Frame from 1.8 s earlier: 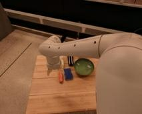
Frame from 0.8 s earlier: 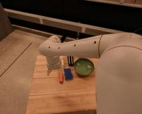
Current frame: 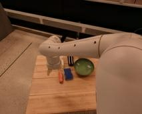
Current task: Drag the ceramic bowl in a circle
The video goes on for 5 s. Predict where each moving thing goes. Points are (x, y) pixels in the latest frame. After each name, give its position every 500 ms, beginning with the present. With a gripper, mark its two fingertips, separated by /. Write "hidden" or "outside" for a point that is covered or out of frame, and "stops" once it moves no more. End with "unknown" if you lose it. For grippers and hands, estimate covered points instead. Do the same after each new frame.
robot's right gripper: (50, 75)/(64, 74) (50, 74)/(64, 72) (59, 63)/(72, 61) (59, 63)/(73, 61) (75, 64)/(88, 65) (86, 62)/(99, 65) (86, 62)/(99, 65) (94, 66)/(105, 71) (95, 66)/(105, 71) (91, 62)/(101, 66) (89, 67)/(99, 70)

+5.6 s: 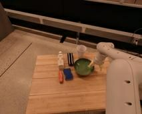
green ceramic bowl: (84, 67) (84, 67) (84, 68) (83, 69) (83, 70) (86, 68) (84, 64) (84, 67) (84, 69) (83, 71) (81, 70)
blue sponge: (68, 74) (68, 74) (68, 74) (68, 74) (67, 75) (67, 75) (67, 75) (66, 76) (65, 76) stops
orange carrot: (61, 77) (61, 77) (61, 77) (61, 77) (61, 77) (61, 77) (61, 77) (60, 77) (59, 77) stops
robot's right gripper: (89, 68)/(99, 71) (85, 69)/(96, 70) (85, 70)/(91, 71) (87, 70)/(88, 70) (92, 72)/(93, 72) (95, 69)/(95, 69) (89, 64)/(90, 64) (85, 67)/(85, 67) (85, 72)/(86, 72) (93, 71)/(94, 71) (91, 66)/(92, 66)

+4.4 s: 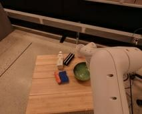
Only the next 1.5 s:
green ceramic bowl: (84, 71) (82, 70) (79, 68) (77, 67)
robot's right gripper: (92, 72)/(93, 72) (92, 67)/(93, 67) (86, 64)/(87, 64) (84, 67)/(89, 66)

